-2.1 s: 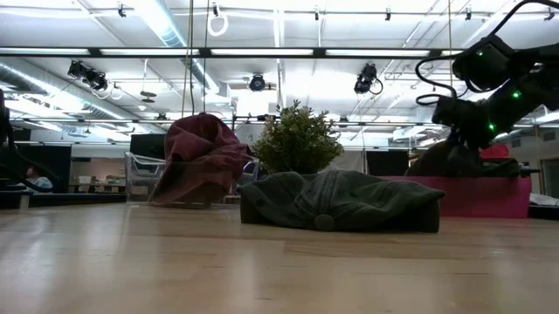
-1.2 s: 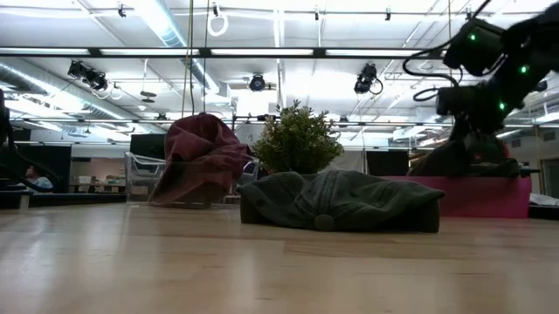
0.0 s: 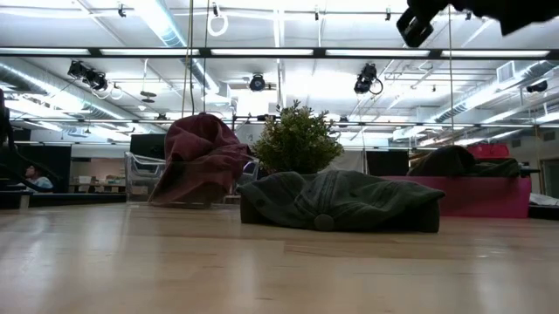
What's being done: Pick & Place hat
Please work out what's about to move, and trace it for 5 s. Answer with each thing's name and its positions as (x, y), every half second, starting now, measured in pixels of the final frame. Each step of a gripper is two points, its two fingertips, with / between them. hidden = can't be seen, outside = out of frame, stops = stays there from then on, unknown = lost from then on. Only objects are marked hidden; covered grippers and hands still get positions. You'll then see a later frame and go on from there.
dark green baseball cap: (341, 201) (341, 201) (341, 201) (341, 202) (340, 202) (341, 201) (342, 201) (343, 202) (345, 203) (350, 200) (356, 123)
robot's right gripper: outside (389, 31)/(372, 65) (324, 38)/(316, 67) (341, 165)/(323, 154) (344, 226)/(324, 208) (348, 134)/(348, 134) (336, 93)/(329, 96) (324, 169)/(314, 163) (323, 227)/(315, 211) (332, 207)/(331, 206) (347, 91)/(347, 91)

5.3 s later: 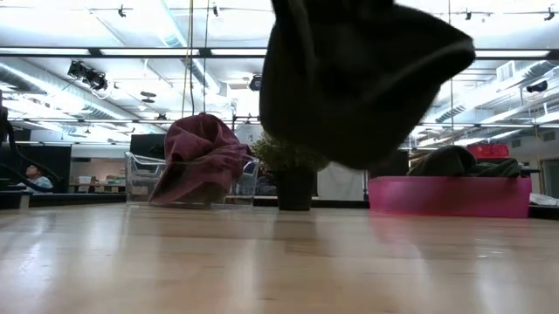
dark green baseball cap: (360, 77) hidden hidden hidden hidden hidden hidden hidden (279, 2) (269, 5) (262, 8)
robot's right gripper: (351, 7)/(351, 7) outside outside outside outside outside outside outside outside outside outside

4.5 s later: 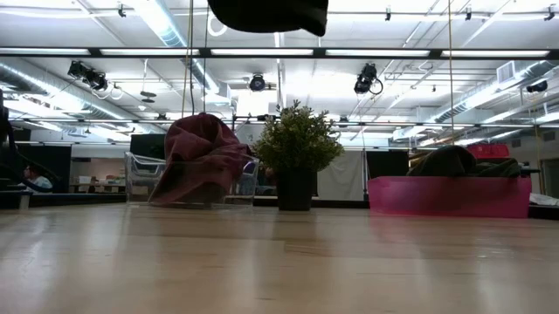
dark green baseball cap: (269, 5) (262, 8) (259, 9) (256, 12) (274, 9) (382, 57) (414, 92) (418, 130) (421, 150) (422, 158) (423, 162)
robot's left gripper: outside outside outside outside outside outside outside outside outside outside/(217, 1) outside/(215, 9)
robot's right gripper: outside outside outside outside outside (379, 22)/(380, 22) (399, 65)/(399, 65) (397, 103)/(397, 103) (400, 129)/(400, 129) (405, 146)/(405, 146) (414, 154)/(414, 154)

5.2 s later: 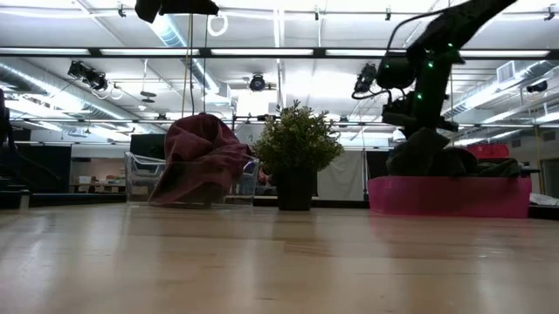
dark green baseball cap: (423, 162) (446, 163) (442, 165) stops
dark olive cap: (464, 172) (475, 174) stops
robot's right gripper: (413, 163)/(413, 163) (439, 173)/(440, 173) (426, 181)/(428, 182) (424, 170)/(441, 178) (432, 139)/(453, 147) (470, 107)/(474, 110) (425, 40)/(425, 40) (447, 15)/(447, 15) (473, 18)/(473, 18) (470, 24)/(470, 24) (466, 25)/(466, 25)

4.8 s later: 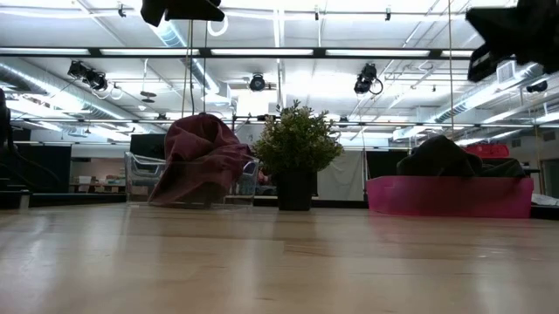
robot's left gripper: (217, 1)/(221, 15) (217, 2)/(221, 15) (220, 0)/(223, 12) (221, 37)/(221, 40) (206, 64)/(206, 64) (174, 67)/(174, 67) (161, 70)/(161, 70) (153, 100)/(153, 100) stops
robot's right gripper: (469, 13)/(469, 13) (462, 50)/(462, 50) (455, 77)/(454, 78) stops

